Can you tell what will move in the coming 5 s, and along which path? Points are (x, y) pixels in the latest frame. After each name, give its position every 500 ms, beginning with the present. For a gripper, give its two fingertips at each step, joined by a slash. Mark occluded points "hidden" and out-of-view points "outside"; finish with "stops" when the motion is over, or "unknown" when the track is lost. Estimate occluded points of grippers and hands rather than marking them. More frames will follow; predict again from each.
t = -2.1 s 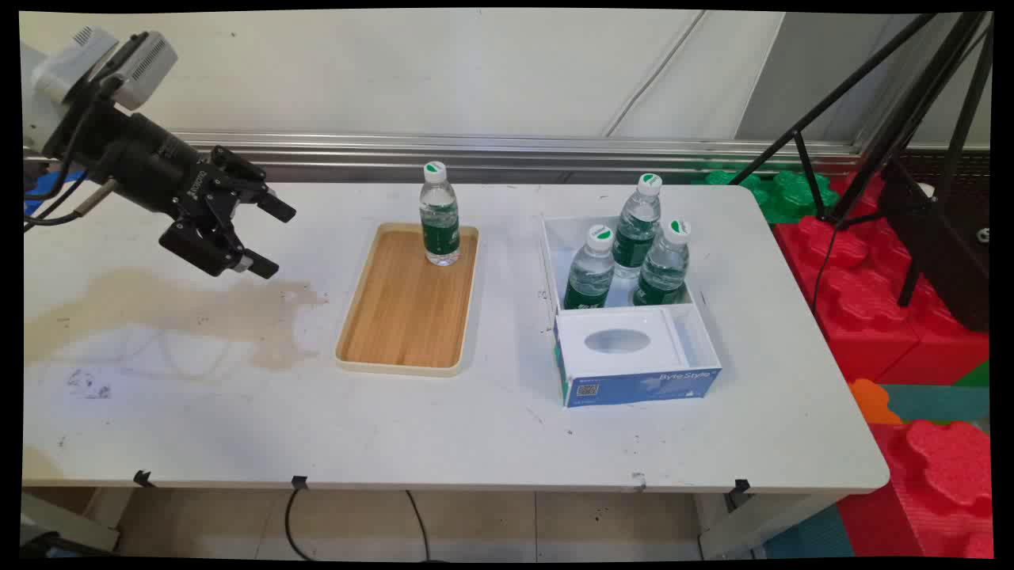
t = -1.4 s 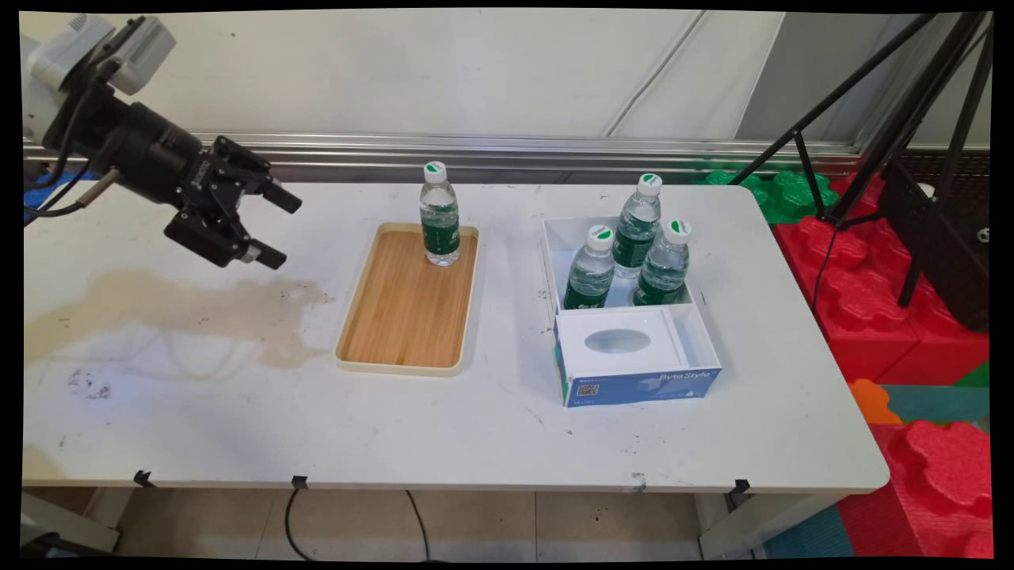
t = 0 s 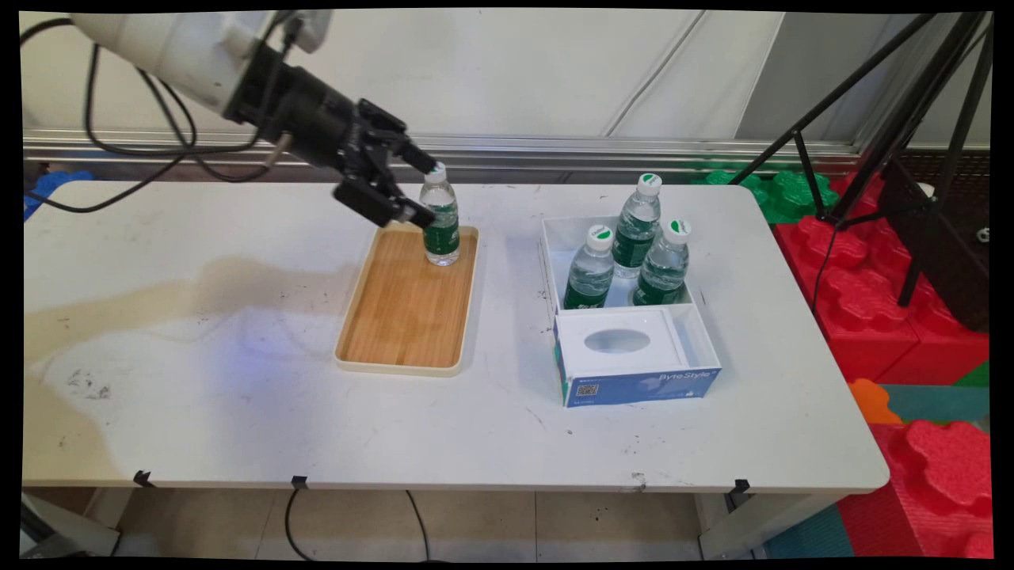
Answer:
water bottle with green label: (589, 279) (589, 279) (589, 279) (589, 279) (589, 279) (589, 279) (590, 279) (591, 278) (590, 273) (584, 252) (578, 232)
black robot gripper: (431, 220)/(433, 168) (478, 243)/(477, 190) (526, 266)/(521, 213) (570, 284)/(560, 228) (583, 289)/(574, 235) (597, 294)/(588, 241) (607, 294)/(598, 244) (611, 288)/(603, 256) (609, 284)/(601, 250) (604, 263)/(596, 227) (598, 242)/(590, 204)

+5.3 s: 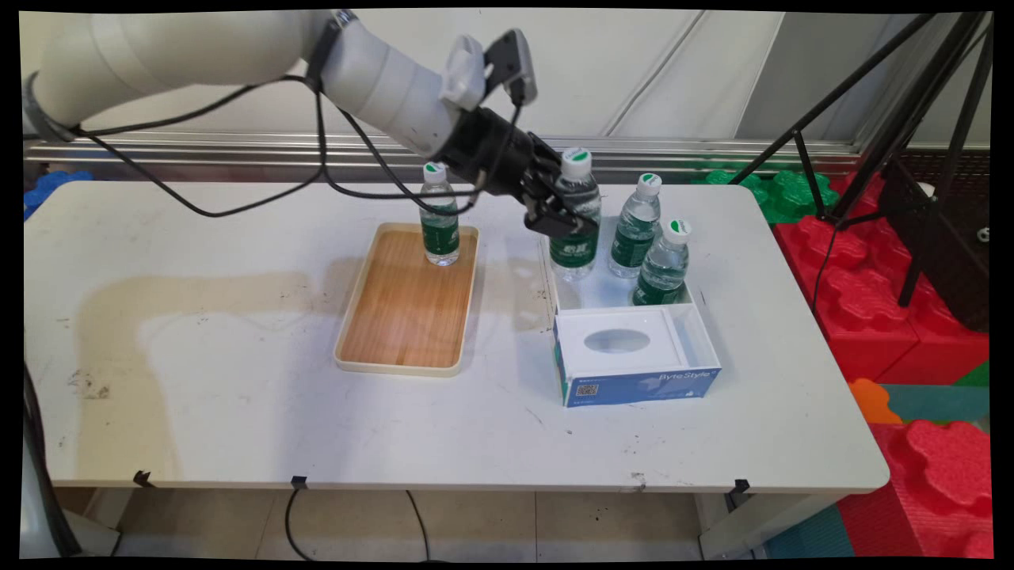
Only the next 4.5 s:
water bottle with green label: (574, 218) (537, 193) (483, 181) (439, 198) (417, 224) (406, 244) (410, 253) (418, 256) (424, 258) (427, 259)
black robot gripper: (594, 228)/(586, 188) (556, 204)/(550, 163) (499, 194)/(497, 152) (454, 209)/(452, 169) (433, 235)/(432, 196) (421, 254)/(421, 217) (424, 261)/(424, 226) (432, 264)/(432, 229) (438, 265)/(438, 232) (441, 266)/(441, 232)

